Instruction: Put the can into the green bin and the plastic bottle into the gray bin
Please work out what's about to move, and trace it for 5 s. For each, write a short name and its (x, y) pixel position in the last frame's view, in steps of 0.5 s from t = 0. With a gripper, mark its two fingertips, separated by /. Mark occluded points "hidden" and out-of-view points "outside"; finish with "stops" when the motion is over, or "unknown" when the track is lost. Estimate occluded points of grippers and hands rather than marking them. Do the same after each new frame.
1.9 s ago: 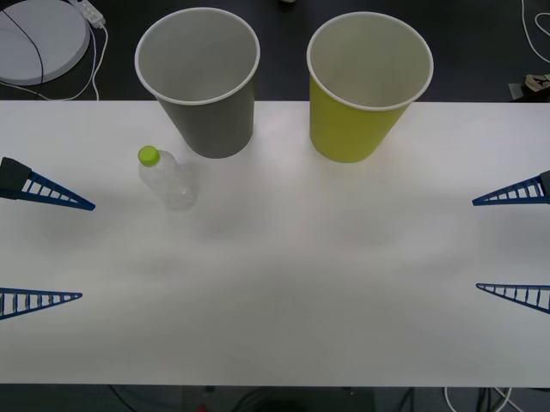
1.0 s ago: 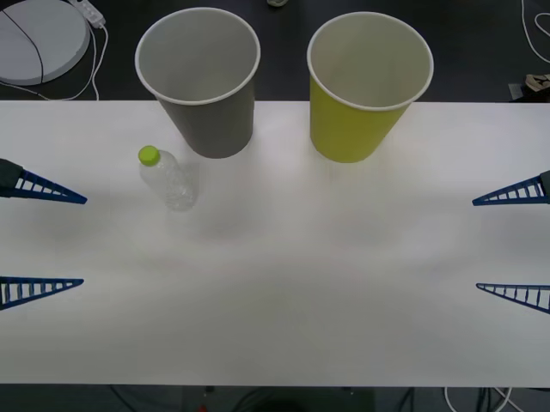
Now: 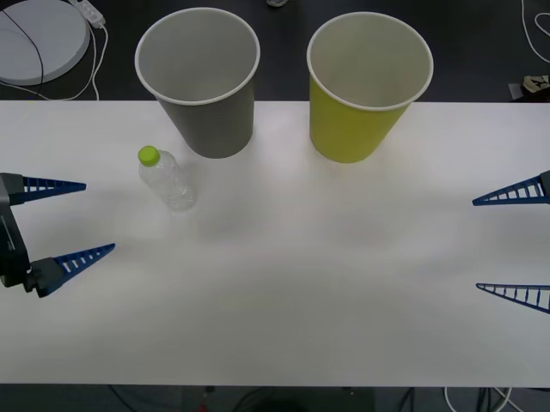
robot's left gripper: (112, 246)/(86, 190) (133, 229)/(95, 185) (141, 220)/(98, 183) (152, 213)/(111, 177) (166, 205)/(124, 173) (173, 202)/(133, 169) (183, 197)/(144, 166) (190, 191)/(151, 160) (195, 187)/(155, 156) (201, 184)/(161, 153) (195, 179)/(169, 158)

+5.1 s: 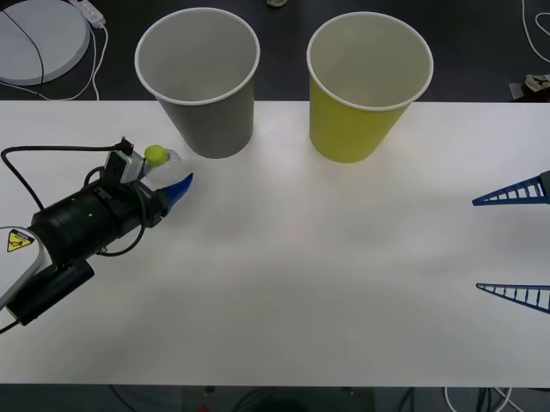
clear plastic bottle with green cap: (169, 178) (168, 177) (165, 179) (152, 185) (139, 184) (112, 173) (76, 154) (44, 133) (26, 108) (21, 81) (37, 53)
robot's left gripper: (191, 176)/(174, 162) (185, 171)/(179, 167) (182, 174)/(176, 170) (169, 181)/(164, 177) (158, 177)/(152, 172) (135, 167)/(130, 162) (96, 149)/(91, 144) (72, 130)/(67, 124) (44, 104)/(40, 98) (46, 80)/(41, 73) (68, 54)/(63, 47)

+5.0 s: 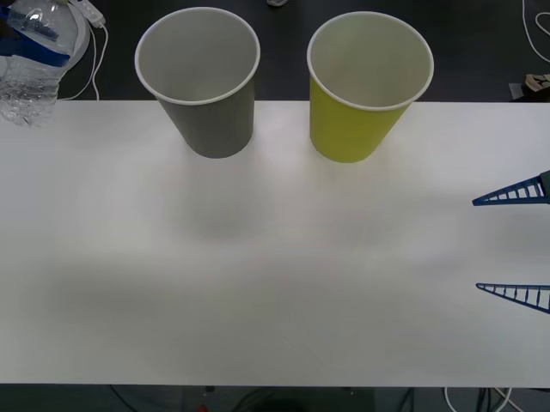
clear plastic bottle with green cap: (37, 53) (47, 35) (68, 20) (102, 10) (132, 9) (163, 7) (176, 9) (186, 22) (200, 46) (215, 70) (222, 82)
robot's left gripper: (68, 54)/(63, 47) (77, 31)/(73, 24) (99, 9)/(95, 3) outside outside outside outside (221, 7)/outside (217, 10)/outside (194, 22)/outside (171, 51)/(150, 8)

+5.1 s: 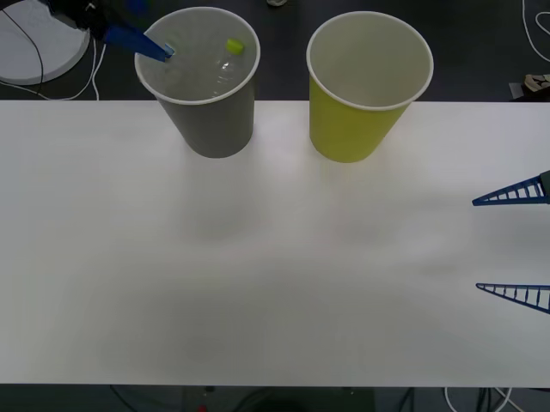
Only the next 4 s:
robot's left gripper: (166, 59)/(146, 16) (153, 88)/(137, 43) (148, 112)/(136, 66) (154, 119)/(141, 71) (159, 130)/(144, 80) (144, 165)/(131, 108) (124, 205)/(117, 139) (99, 242)/(100, 169) (85, 273)/(92, 195)

